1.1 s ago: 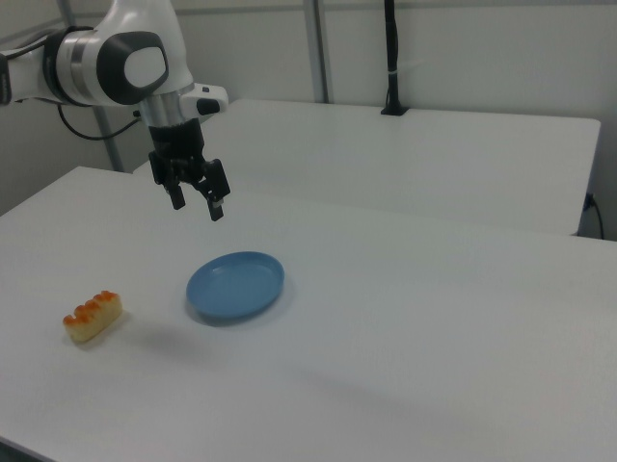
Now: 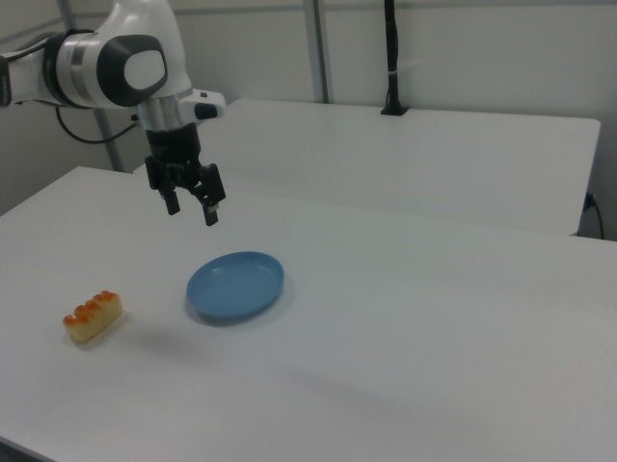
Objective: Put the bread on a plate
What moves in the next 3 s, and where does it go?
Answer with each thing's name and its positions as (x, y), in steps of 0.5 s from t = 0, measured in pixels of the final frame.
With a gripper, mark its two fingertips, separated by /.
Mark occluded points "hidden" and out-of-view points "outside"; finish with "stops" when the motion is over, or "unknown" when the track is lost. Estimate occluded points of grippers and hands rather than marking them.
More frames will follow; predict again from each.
bread loaf: (94, 317) (94, 317) (94, 317) (96, 319) (124, 309) (176, 288) (228, 267)
gripper: (210, 224)/(175, 215) (142, 236)/(109, 230) (114, 278)/(85, 272) (114, 308)/(88, 305) (111, 303)/(102, 302) (171, 254)/(165, 253) (239, 258)/(230, 255)

